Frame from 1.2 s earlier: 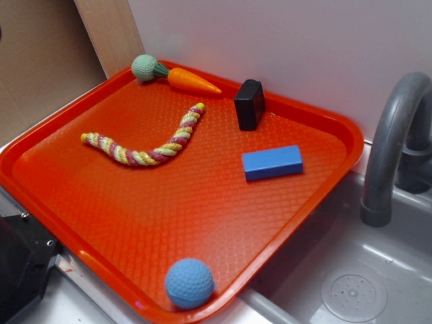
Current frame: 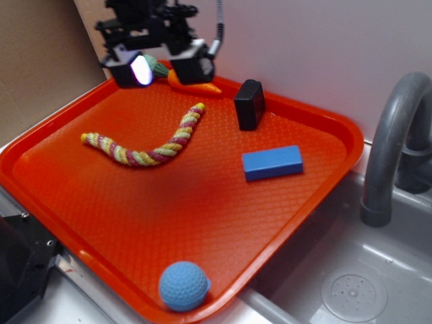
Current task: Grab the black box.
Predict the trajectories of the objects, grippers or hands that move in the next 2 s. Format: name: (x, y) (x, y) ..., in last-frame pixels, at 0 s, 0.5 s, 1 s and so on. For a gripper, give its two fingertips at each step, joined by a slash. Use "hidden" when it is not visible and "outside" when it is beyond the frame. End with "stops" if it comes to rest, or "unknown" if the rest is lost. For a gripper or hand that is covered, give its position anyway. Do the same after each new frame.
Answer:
black box: (249, 105) (249, 105) (249, 105) (198, 95) (147, 86)
robot's right gripper: (149, 78)/(197, 73) (202, 74)/(249, 72) (225, 97)/(268, 102) (228, 112)/(256, 117) (167, 93)/(192, 98)

